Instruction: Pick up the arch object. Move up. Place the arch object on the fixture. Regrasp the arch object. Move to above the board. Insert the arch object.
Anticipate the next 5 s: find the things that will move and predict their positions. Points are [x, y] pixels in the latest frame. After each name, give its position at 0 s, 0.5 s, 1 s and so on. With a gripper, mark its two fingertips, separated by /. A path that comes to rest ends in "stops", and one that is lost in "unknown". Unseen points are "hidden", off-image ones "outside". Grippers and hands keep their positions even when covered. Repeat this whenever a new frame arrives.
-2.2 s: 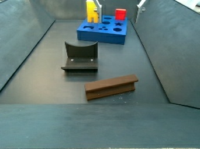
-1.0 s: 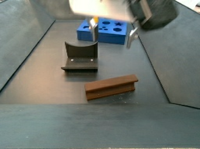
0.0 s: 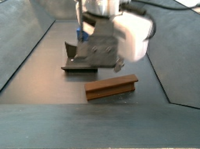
brown arch block: [111, 87] [111, 87] [111, 87] [110, 85] [109, 82] [109, 81] [109, 79] [108, 74] [107, 65] [105, 53] [100, 35]
gripper: [98, 56]/[116, 70] [94, 67]/[109, 85] [96, 79]/[106, 100] [95, 77]/[103, 97] [96, 82]/[99, 91] [95, 81]/[98, 90] [95, 81]/[99, 90] [94, 75]/[98, 83] [93, 66]/[97, 75] [92, 56]/[96, 64] [92, 41]/[97, 49]

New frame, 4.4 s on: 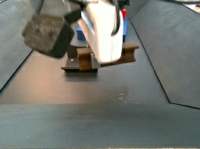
brown arch block: [107, 57] [101, 39] [95, 21] [90, 9] [83, 6] [78, 10] [77, 16] [79, 28] [80, 40] [80, 44] [80, 45]
gripper: [92, 58]/[96, 66] [92, 45]/[96, 52] [85, 26]/[91, 33] [78, 10]/[86, 14] [74, 9]/[85, 12] [71, 17]/[84, 18] [72, 20]/[85, 20] [74, 28]/[86, 28] [76, 51]/[86, 51] [75, 57]/[85, 57] [68, 56]/[91, 56]

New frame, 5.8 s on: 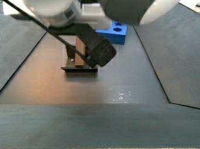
gripper: [63, 32]/[89, 33] [61, 11]/[88, 11] outside outside outside outside outside outside stops

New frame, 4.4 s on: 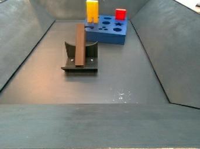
brown arch block: [80, 45] [80, 45] [80, 45] [80, 45] [80, 45] [80, 45] [84, 45] [88, 44] [90, 40] [89, 28] [88, 15]
gripper: outside outside outside outside outside [79, 17]/[104, 15] [79, 30]/[102, 28] [81, 39]/[102, 38] [85, 34]/[95, 33] [82, 21]/[93, 20] [80, 4]/[92, 3]

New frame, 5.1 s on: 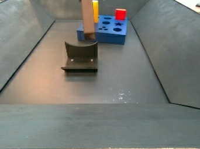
brown arch block: [88, 13] hidden hidden hidden hidden hidden hidden [99, 2] [99, 3] [96, 4] [90, 6]
gripper: [79, 2]/[92, 1] outside outside outside outside outside outside outside outside outside outside

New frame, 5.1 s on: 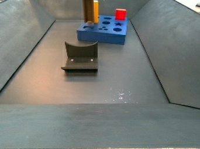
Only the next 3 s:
brown arch block: [89, 7] [86, 12] [87, 13] [87, 13] [88, 15] [90, 18] [91, 21]
gripper: outside [87, 0]/[85, 3] [88, 1]/[86, 4] [90, 0]/[87, 3] [89, 1]/[86, 4] [91, 6]/[89, 9] [93, 15]/[92, 17]

